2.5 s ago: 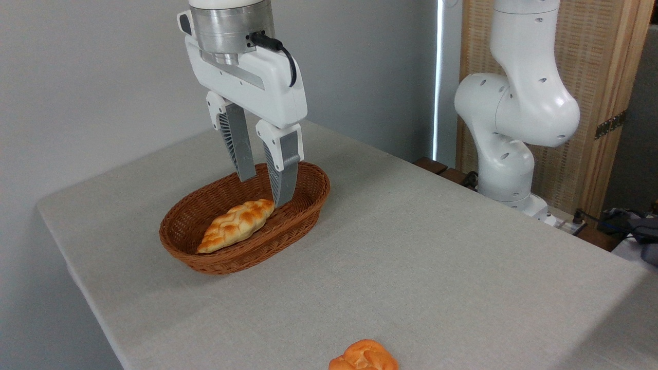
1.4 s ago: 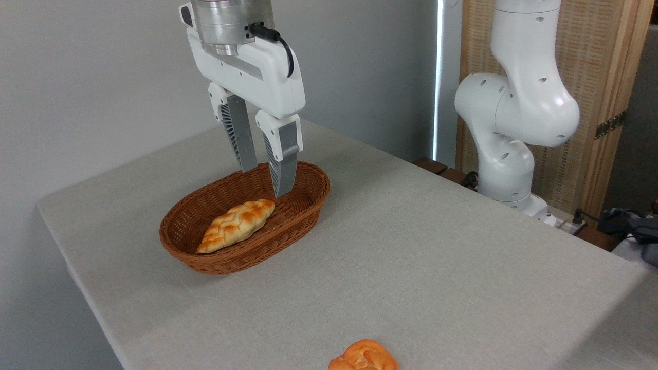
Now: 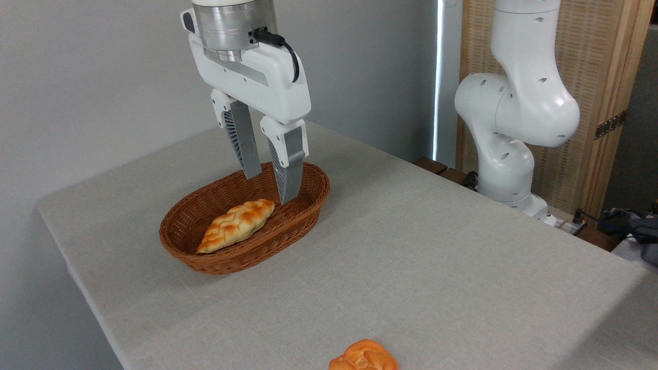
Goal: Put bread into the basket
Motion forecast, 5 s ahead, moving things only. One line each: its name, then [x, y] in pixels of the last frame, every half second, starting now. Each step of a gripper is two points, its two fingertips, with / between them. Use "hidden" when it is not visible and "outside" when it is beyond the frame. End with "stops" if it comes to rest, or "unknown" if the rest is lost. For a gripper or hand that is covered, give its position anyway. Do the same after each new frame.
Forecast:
round orange bread roll: [364, 365] [364, 365] [364, 365] [364, 365] [364, 365] [364, 365] [364, 365] [364, 365] [365, 368] [366, 369] [341, 340]
robot gripper: [253, 177]/[288, 202] [276, 232]/[324, 258] [315, 305]/[374, 334] [339, 334]/[395, 359] [338, 350]/[394, 369] [340, 356]/[395, 369] [343, 363]/[396, 369] [344, 368]/[396, 369] [351, 369]/[389, 369] [355, 369]/[382, 369] [332, 321]/[357, 338]

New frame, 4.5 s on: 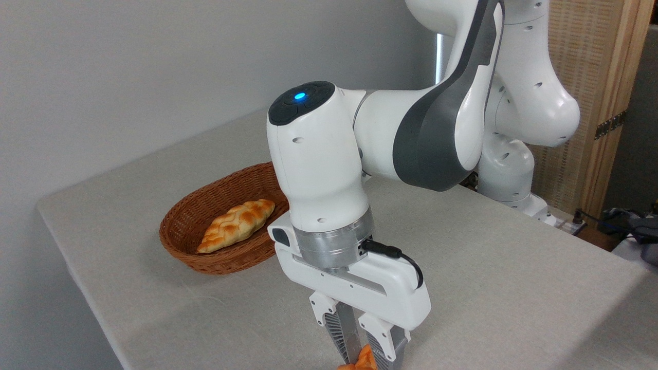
round orange bread roll: [366, 369] [341, 340] [288, 225] [279, 178] [286, 180] [285, 183] [288, 187] [289, 198] stops
robot gripper: [355, 369]/[382, 369] [332, 321]/[357, 338] [281, 210]/[300, 224] [274, 166]/[289, 177] [281, 170]/[294, 180] [280, 174]/[293, 184] [281, 175]/[296, 186] [271, 172]/[295, 187] [248, 169]/[277, 185] [255, 175]/[287, 194] [261, 181]/[296, 203]

